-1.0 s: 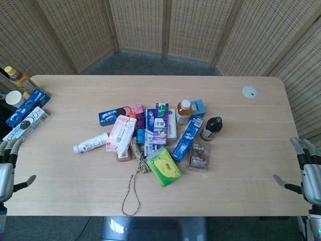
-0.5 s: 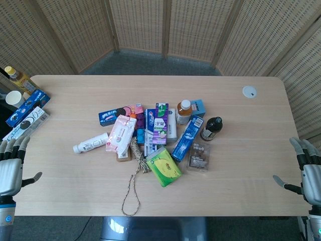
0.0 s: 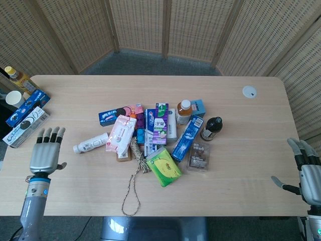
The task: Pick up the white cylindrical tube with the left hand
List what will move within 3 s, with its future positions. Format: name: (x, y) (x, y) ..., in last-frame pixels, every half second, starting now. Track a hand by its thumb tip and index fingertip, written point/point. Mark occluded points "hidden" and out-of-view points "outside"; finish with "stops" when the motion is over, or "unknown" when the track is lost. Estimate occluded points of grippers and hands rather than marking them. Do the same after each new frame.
white cylindrical tube: (92, 143) (92, 143) (92, 143) (92, 144) (94, 144) (94, 138) (87, 125)
pink wet wipes pack: (121, 134) (121, 134) (121, 134) (121, 134) (121, 134) (123, 136) (115, 139)
left robot hand: (66, 163)/(64, 129) (78, 161)/(80, 130) (83, 159)/(86, 131) (85, 157)/(87, 135) (85, 152)/(87, 140) (82, 147)/(86, 133) (74, 137)/(75, 120)
right robot hand: (272, 177)/(288, 140) (271, 177)/(287, 140) (271, 177)/(287, 140) (270, 177)/(286, 140) (270, 177)/(286, 140) (269, 178)/(284, 140) (267, 179)/(281, 141)

